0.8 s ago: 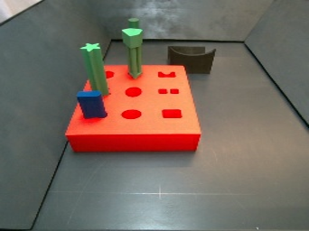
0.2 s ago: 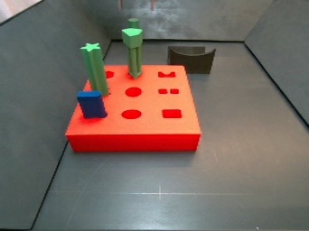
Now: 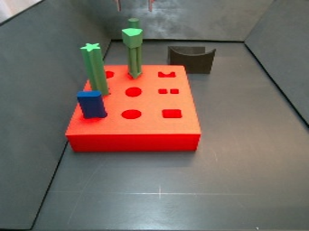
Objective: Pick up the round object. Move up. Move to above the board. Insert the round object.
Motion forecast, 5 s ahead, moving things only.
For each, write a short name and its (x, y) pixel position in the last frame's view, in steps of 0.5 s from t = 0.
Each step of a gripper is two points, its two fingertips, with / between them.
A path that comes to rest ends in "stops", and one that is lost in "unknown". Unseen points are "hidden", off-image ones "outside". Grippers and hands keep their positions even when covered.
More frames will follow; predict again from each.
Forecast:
green cylinder peg: (135, 39) (135, 39) (135, 39) (135, 39) (137, 39) (137, 33) (135, 22) (130, 6) hidden hidden hidden
gripper: (150, 11)/(123, 12) (149, 22)/(124, 23) (149, 30)/(124, 31) (142, 32)/(131, 32) (143, 32)/(132, 32) (143, 28)/(132, 28) (143, 15)/(131, 15) outside outside outside outside

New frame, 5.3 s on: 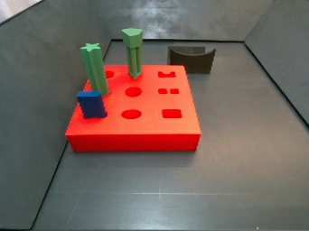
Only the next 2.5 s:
green cylinder peg: hidden hidden hidden (138, 5) (137, 31) (135, 56)
gripper: outside outside outside outside (148, 28)/(127, 27) (148, 55)/(130, 54)

